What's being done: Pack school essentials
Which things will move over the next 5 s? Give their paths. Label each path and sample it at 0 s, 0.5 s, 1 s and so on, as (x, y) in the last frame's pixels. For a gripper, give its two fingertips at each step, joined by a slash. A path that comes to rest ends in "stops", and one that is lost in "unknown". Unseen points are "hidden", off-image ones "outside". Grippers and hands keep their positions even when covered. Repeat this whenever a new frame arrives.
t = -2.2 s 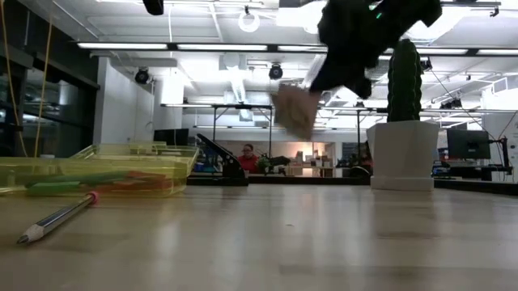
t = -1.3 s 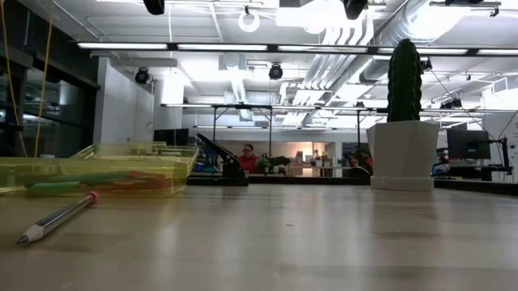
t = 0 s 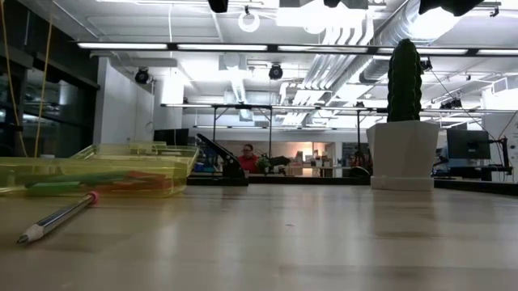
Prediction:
pink sticky note pad with patterned back: hidden hidden hidden hidden hidden hidden (176, 57) (162, 94) (148, 130) (138, 141) (134, 145)
robot's left gripper: outside outside outside outside outside outside (159, 48)/(159, 48) (147, 82)/(147, 82) (146, 108)/(146, 108) (137, 122)/(137, 122) (134, 127)/(133, 129)
robot's right gripper: outside outside outside outside outside outside/(320, 2) outside/(320, 3) outside/(320, 4) outside/(320, 9) outside/(321, 14) outside/(321, 15)

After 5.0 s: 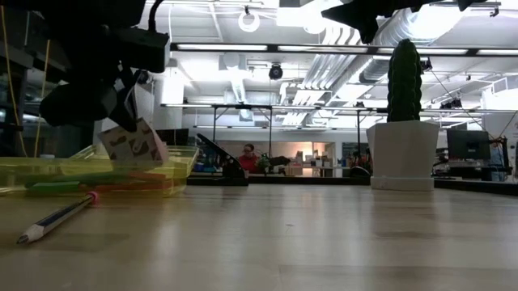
pink sticky note pad with patterned back: (134, 145) (137, 151) (136, 158) (134, 164) (134, 164) (134, 164) (132, 166) (129, 169) stops
robot's left gripper: (134, 127)/(133, 129) (130, 129)/(126, 136) (124, 110)/(118, 116) outside (153, 16)/(150, 3) (99, 133)/(99, 133) (108, 147)/(108, 147) (116, 155)/(116, 155) (173, 67)/(173, 67) outside outside
robot's right gripper: outside/(321, 15) outside/(321, 15) outside/(322, 17) outside/(322, 17) outside/(321, 16) outside/(321, 17) outside/(321, 17) outside/(322, 18) outside/(321, 17) outside/(320, 8) outside

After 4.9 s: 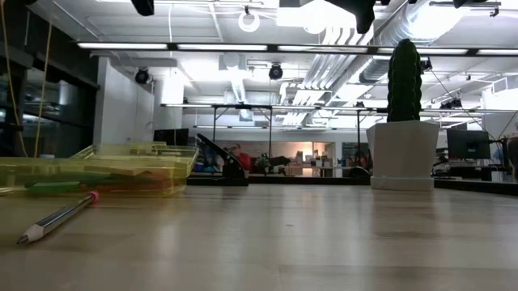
dark pencil with pink eraser: (58, 217) (58, 217) (58, 217) (58, 217) (75, 190) (102, 143) (183, 10) (178, 5) (171, 20) (133, 98) (120, 136)
robot's left gripper: outside outside (137, 50)/(86, 33) (98, 191)/(33, 195) (84, 227)/(68, 228) (105, 151)/(105, 151) outside outside outside (120, 114)/(120, 114) (117, 156)/(117, 156)
robot's right gripper: outside outside outside outside/(319, 3) outside/(320, 5) outside/(320, 5) outside/(320, 6) outside outside outside outside/(320, 4)

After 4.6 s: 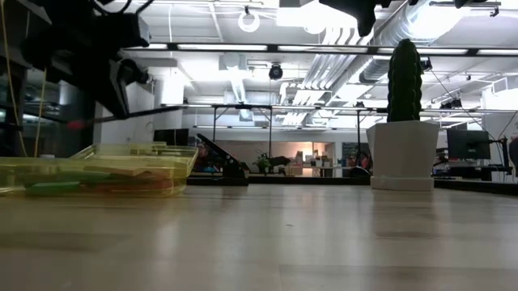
dark pencil with pink eraser: (124, 117) (118, 140) (115, 160) (118, 167) stops
robot's left gripper: (124, 120)/(124, 120) (117, 160)/(117, 160) (122, 161)/(122, 161) (125, 160)/(120, 162) (204, 29)/(203, 20) outside outside outside outside outside outside

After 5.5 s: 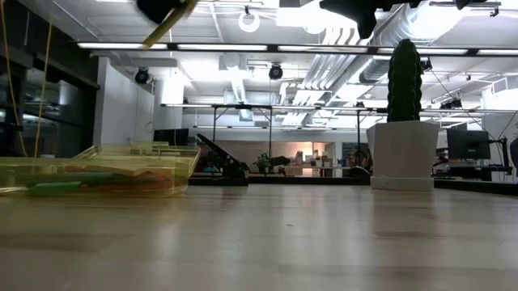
yellow pen: (172, 19) (208, 12) (243, 5) (233, 25) (135, 133) (126, 154) (123, 163) stops
robot's left gripper: (182, 17)/(182, 17) outside outside (242, 14)/(243, 13) (140, 136)/(140, 136) (124, 162)/(124, 162) (130, 159)/(126, 161) (179, 70)/(177, 62) outside outside outside
robot's right gripper: outside/(320, 5) outside/(320, 3) outside outside outside/(319, 2) outside/(319, 3) outside/(319, 3) outside/(319, 3) outside outside outside

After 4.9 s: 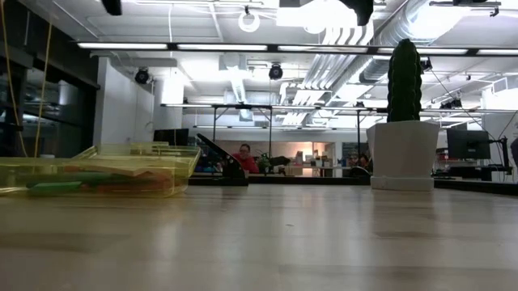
robot's left gripper: outside outside (133, 51)/(133, 51) (133, 61)/(133, 61) stops
robot's right gripper: outside outside outside outside (382, 18)/(381, 21) (401, 47)/(401, 47) (398, 80)/(398, 80) stops

